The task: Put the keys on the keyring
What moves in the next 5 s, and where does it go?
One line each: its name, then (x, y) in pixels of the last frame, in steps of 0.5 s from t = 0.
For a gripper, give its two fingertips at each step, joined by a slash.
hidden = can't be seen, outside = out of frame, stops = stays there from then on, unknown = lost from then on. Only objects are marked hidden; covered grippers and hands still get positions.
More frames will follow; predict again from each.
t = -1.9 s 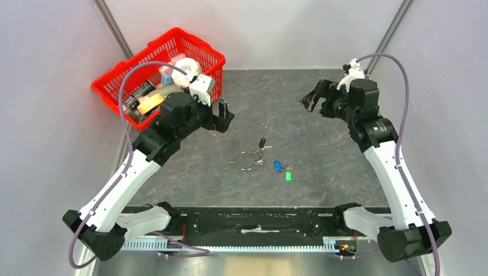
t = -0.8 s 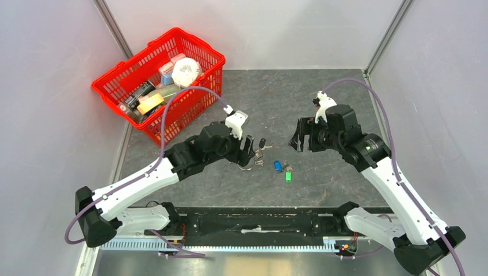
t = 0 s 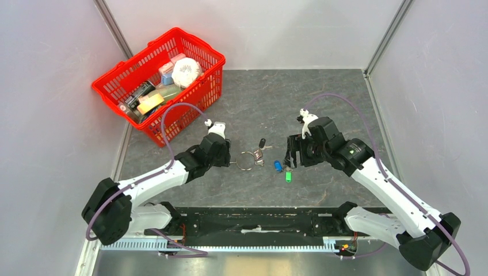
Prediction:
large metal keyring with clips and black fob: (250, 159) (250, 159) (250, 159) (250, 159) (251, 159) (252, 154) (253, 154) (254, 165) (257, 174) (259, 179) (261, 182)
robot's left gripper: (219, 155)/(229, 156) (226, 159)/(232, 160) (225, 160)/(232, 162) (225, 161)/(233, 164) (229, 161)/(233, 163) (234, 163)/(234, 163) (243, 165)/(243, 165) (252, 165)/(252, 165) (253, 171)/(253, 171) (253, 174)/(253, 174) (253, 176)/(253, 176)
robot's right gripper: (284, 162)/(300, 159) (278, 167)/(294, 163) (276, 170)/(291, 165) (275, 171)/(290, 166) (275, 171)/(291, 166) (276, 171)/(291, 166) (276, 173)/(291, 167) (278, 167)/(293, 158) (270, 179)/(276, 162) (265, 186)/(266, 167) (261, 185)/(260, 167)

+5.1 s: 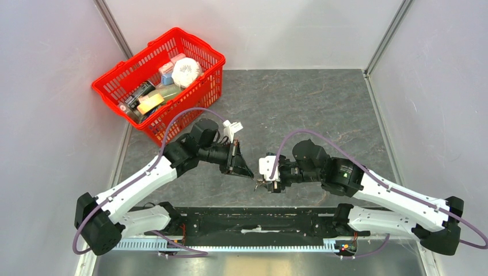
large metal keyring with clips and black fob: (261, 182) (260, 183) (260, 183) (260, 184) (259, 184) (255, 184) (248, 183) (242, 191) (238, 196) (235, 197) (233, 197)
robot's left gripper: (253, 176)/(253, 176) (252, 178)/(252, 178) (251, 180)/(251, 180) (252, 178)/(253, 178) (248, 170)/(248, 174) (242, 166)/(241, 175) (242, 161)/(240, 172) (240, 164)/(235, 177) (231, 172)/(223, 187) stops
robot's right gripper: (260, 185)/(260, 167) (259, 183)/(258, 170) (258, 178)/(257, 176) (256, 177)/(256, 177) (258, 178)/(258, 177) (252, 177)/(252, 177) (245, 174)/(245, 174) (242, 185)/(241, 185) (236, 190)/(236, 190) (233, 192)/(233, 192) (230, 192)/(230, 192)

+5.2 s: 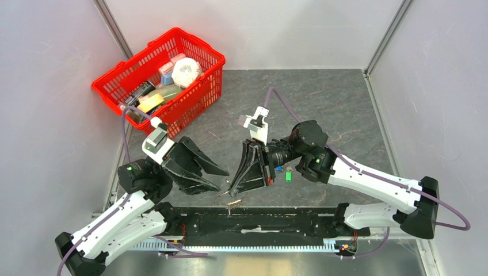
large metal keyring with clips and black fob: (232, 197) (230, 197) (230, 197) (228, 197) (232, 199) (243, 191) (246, 182) (247, 184) (246, 185) (247, 185) (249, 171)
robot's left gripper: (228, 173)/(220, 186) (230, 174)/(223, 185) (229, 178)/(223, 188) (229, 182)/(228, 183) (229, 185)/(229, 185) (241, 174)/(241, 174) (249, 170)/(249, 170) (249, 171)/(249, 171) (249, 171)/(249, 171) (246, 165)/(244, 174) (244, 151)/(248, 159)
robot's right gripper: (229, 192)/(229, 192) (227, 192)/(227, 192) (228, 191)/(227, 191) (226, 190)/(226, 190) (230, 193)/(227, 189) (254, 182)/(251, 168) (249, 168)/(250, 163) (249, 167)/(249, 165) (248, 166)/(248, 166) (248, 163)/(248, 163) (248, 150)/(248, 150)

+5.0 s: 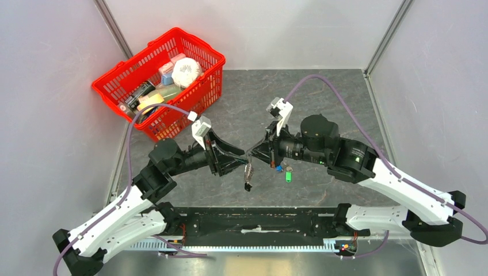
large metal keyring with clips and black fob: (249, 171) (247, 163) (246, 160) (246, 158) (245, 158) (243, 158) (243, 158) (242, 157) (240, 155) (237, 154) (234, 153)
robot's left gripper: (245, 152)/(248, 160) (240, 146)/(245, 154) (241, 142)/(246, 150) (242, 138)/(247, 148) (244, 140)/(247, 147) (245, 141)/(248, 146) (246, 143)/(246, 143) (246, 144)/(246, 144) (242, 142)/(242, 142) (238, 141)/(238, 141) (236, 140)/(236, 140)
robot's right gripper: (248, 151)/(248, 151) (252, 141)/(252, 141) (250, 138)/(250, 138) (247, 137)/(247, 137) (246, 138)/(246, 138) (245, 138)/(245, 138) (246, 138)/(246, 138) (246, 139)/(246, 139) (256, 134)/(262, 132) (272, 147)/(282, 145) (287, 157)/(295, 157)

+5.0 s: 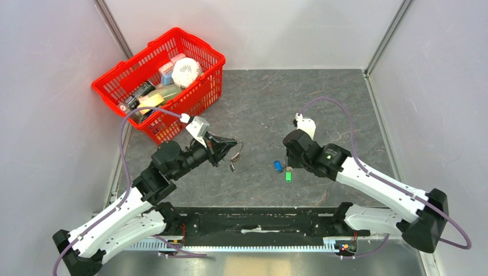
large metal keyring with clips and black fob: (234, 153) (234, 153) (234, 153) (234, 153) (233, 153) (233, 153) (232, 154) (232, 154) (233, 159) (235, 167) (235, 167)
key with blue tag: (278, 166) (278, 166) (278, 166) hidden hidden hidden (268, 161) (263, 156) (257, 156) (253, 160) (248, 160)
robot's left gripper: (236, 140)/(236, 140) (236, 141)/(236, 141) (235, 141)/(235, 141) (235, 141)/(235, 141) (234, 141)/(234, 141) (234, 141)/(234, 141) (233, 141)/(233, 141) (233, 141)/(233, 141) (234, 145)/(234, 145) (237, 153)/(237, 153) (237, 154)/(237, 154)
robot's right gripper: (287, 157)/(295, 157) (283, 164)/(289, 164) (279, 170)/(285, 169) (277, 168)/(280, 166) (276, 169)/(279, 167) (279, 167)/(279, 166) (277, 166)/(277, 166) (267, 147)/(267, 147) (256, 150)/(256, 150) (254, 152)/(254, 152) (250, 153)/(250, 153)

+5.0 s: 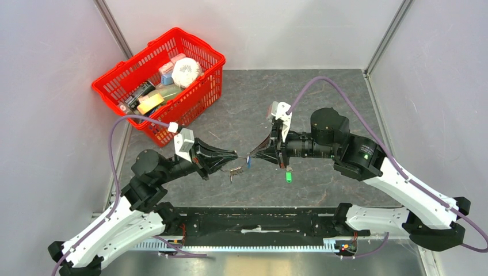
large metal keyring with clips and black fob: (235, 167) (232, 166) (227, 167) (226, 165) (223, 164) (221, 163) (222, 163) (220, 163) stops
key with blue tag: (249, 160) (243, 161) (234, 160) (230, 159) (229, 159) (228, 158) (228, 155) (256, 158) (268, 168) (274, 179) (276, 184)
robot's left gripper: (237, 154)/(237, 154) (233, 153)/(233, 153) (227, 152)/(227, 152) (227, 153)/(227, 153) (223, 151)/(223, 151) (222, 150)/(222, 150) stops
robot's right gripper: (250, 153)/(250, 153) (244, 154)/(244, 154) (234, 155)/(234, 155) (231, 150)/(231, 150) (231, 154)/(231, 154) (229, 151)/(229, 151) (228, 148)/(228, 148) (247, 150)/(247, 150) (278, 173)/(278, 173) (277, 180)/(277, 180) (268, 172)/(277, 171)

